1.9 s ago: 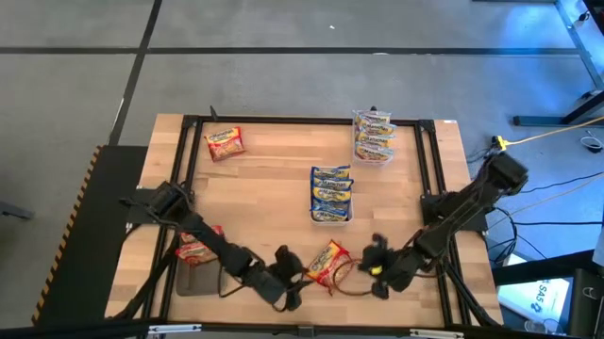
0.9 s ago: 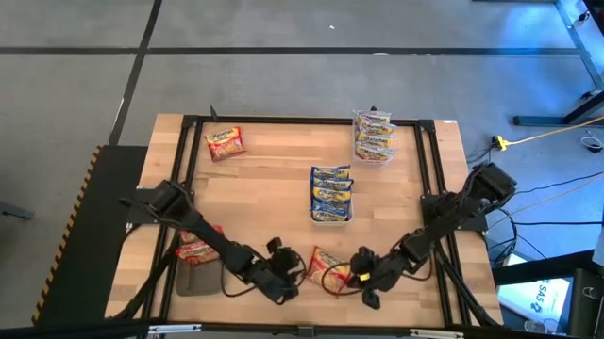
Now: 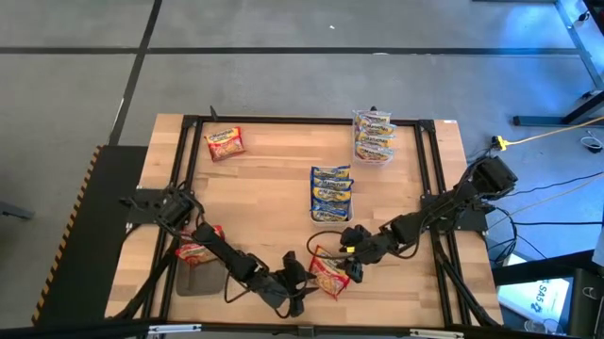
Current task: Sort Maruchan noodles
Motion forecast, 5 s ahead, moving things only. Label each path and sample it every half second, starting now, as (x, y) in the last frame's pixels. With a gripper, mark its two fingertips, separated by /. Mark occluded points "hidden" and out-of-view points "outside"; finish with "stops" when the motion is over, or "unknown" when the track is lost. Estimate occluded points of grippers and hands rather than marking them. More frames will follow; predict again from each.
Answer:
red Maruchan noodle packet: (329, 272) (328, 275) (329, 280) (328, 280) (324, 284) (321, 288) (320, 286) (318, 285) (320, 283) (323, 282) (326, 279)
robot's left gripper: (315, 278)/(317, 288) (314, 278)/(316, 288) (313, 277)/(315, 287) (313, 277)/(315, 288) (303, 279)/(304, 290) (303, 271)/(306, 285) (305, 276)/(309, 291) (306, 281)/(307, 289) (307, 283)/(307, 290) (309, 281)/(310, 290) (315, 276)/(315, 285)
robot's right gripper: (336, 266)/(340, 252) (333, 270)/(338, 257) (328, 284)/(331, 272) (325, 276)/(327, 269) (325, 278)/(325, 277) (322, 285)/(321, 282) (315, 286)/(314, 283) (314, 287)/(312, 280) (357, 289)/(354, 274) (347, 296)/(342, 281) (331, 294)/(327, 267)

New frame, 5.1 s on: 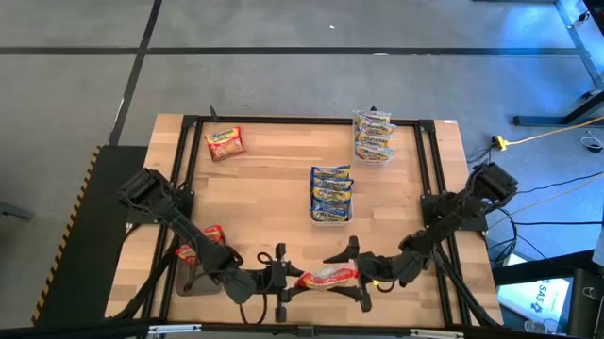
red Maruchan noodle packet: (327, 278) (325, 275) (318, 260) (315, 253) (314, 255) (314, 256) (297, 259) (257, 266) (211, 276) (200, 266) (199, 263)
robot's left gripper: (315, 277)/(315, 286) (310, 270)/(310, 282) (303, 261)/(301, 282) (311, 240)/(312, 258) (318, 245)/(319, 262) (314, 249)/(315, 260) (309, 257)/(309, 259) (263, 261)/(264, 264) (208, 277)/(209, 279) (195, 261)/(196, 263) (200, 259)/(201, 261)
robot's right gripper: (328, 289)/(325, 264) (324, 279)/(323, 272) (320, 267)/(320, 260) (317, 261)/(317, 255) (317, 261)/(317, 255) (317, 262)/(316, 255) (329, 277)/(325, 261) (345, 279)/(340, 262) (343, 280)/(338, 262) (341, 277)/(337, 259) (337, 275)/(334, 258)

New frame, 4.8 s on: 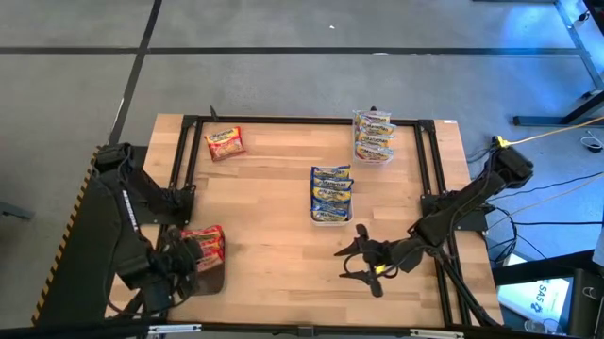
red Maruchan noodle packet: (225, 144) (225, 144) (225, 144) (225, 144) (225, 144) (225, 144) (225, 144) (224, 145) (246, 170) (264, 212) (290, 257)
robot's left gripper: (198, 258)/(199, 260) (203, 260)/(203, 262) (201, 255)/(204, 261) (198, 248)/(202, 256) (241, 206)/(247, 213) (241, 155)/(246, 158) (228, 137)/(228, 137) (219, 145)/(220, 145) (239, 164)/(239, 164) (255, 208)/(255, 209) (283, 253)/(283, 253)
robot's right gripper: (339, 275)/(336, 257) (336, 276)/(333, 259) (336, 276)/(333, 259) (336, 276)/(333, 259) (334, 270)/(332, 254) (330, 247)/(330, 232) (328, 242)/(329, 228) (329, 243)/(329, 228) (329, 246)/(330, 231) (337, 268)/(336, 253) (343, 287)/(340, 271)

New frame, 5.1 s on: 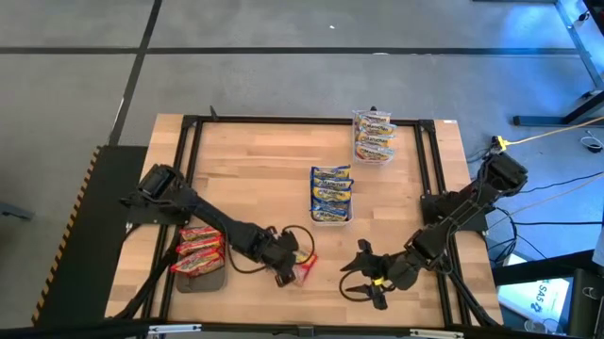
red Maruchan noodle packet: (295, 266) (297, 272) (302, 274) (307, 276) (312, 278) stops
robot's left gripper: (288, 259)/(288, 259) (302, 271)/(302, 271) (268, 258)/(268, 258) (294, 275)/(294, 275) (297, 275)/(300, 282) (296, 278)/(299, 286) (301, 282)/(304, 291) (300, 283)/(302, 292) (291, 271)/(293, 279) (305, 255)/(309, 265) (309, 261)/(313, 270)
robot's right gripper: (345, 290)/(342, 273) (345, 291)/(342, 274) (334, 287)/(335, 272) (334, 289)/(334, 273) (345, 291)/(348, 279) (333, 292)/(338, 286) (326, 280)/(333, 274) (324, 284)/(328, 274) (331, 293)/(334, 281) (341, 300)/(341, 285) (328, 317)/(324, 300)

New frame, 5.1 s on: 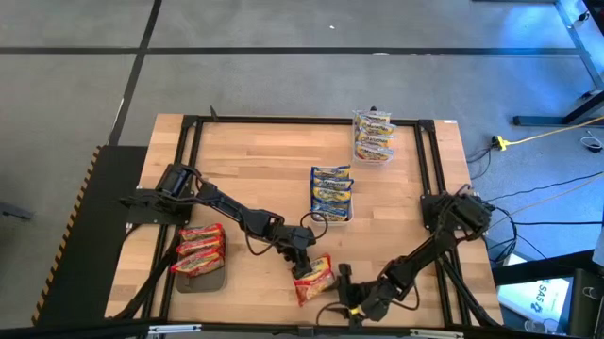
red Maruchan noodle packet: (314, 280) (314, 278) (315, 278) (313, 283) (311, 293) (275, 283) (204, 266) (200, 269) (199, 272) stops
robot's left gripper: (308, 262)/(312, 272) (308, 271)/(312, 279) (316, 275)/(319, 281) (312, 278)/(314, 283) (308, 290)/(308, 296) (272, 281)/(271, 289) (200, 269)/(201, 277) (199, 270)/(200, 277) (202, 268)/(203, 276) (201, 268)/(203, 280) (206, 262)/(208, 274)
robot's right gripper: (325, 310)/(323, 293) (325, 304)/(323, 288) (325, 298)/(324, 283) (326, 304)/(324, 287) (351, 310)/(350, 293) (346, 306)/(347, 289) stops

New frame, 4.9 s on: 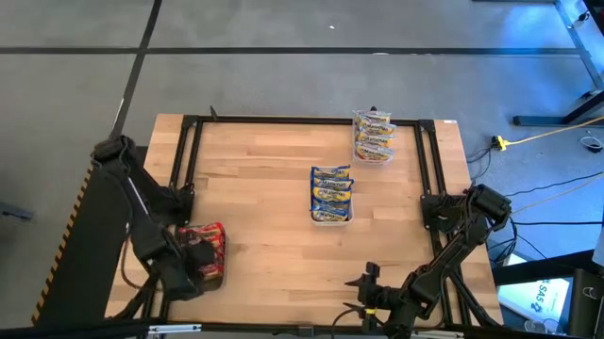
robot's left gripper: (202, 265)/(204, 277) (223, 253)/(226, 264) (240, 225)/(242, 234) (262, 227)/(262, 230) (264, 203)/(264, 204) (256, 190)/(256, 190) (251, 190)/(251, 190) (250, 187)/(250, 187) (242, 185)/(242, 185) stops
robot's right gripper: (343, 302)/(345, 286) (344, 301)/(345, 284) (343, 270)/(343, 253) (343, 244)/(342, 235) (356, 219)/(356, 217) (376, 206)/(376, 205) (382, 206)/(382, 205) (379, 210)/(379, 209) (377, 202)/(377, 202) stops

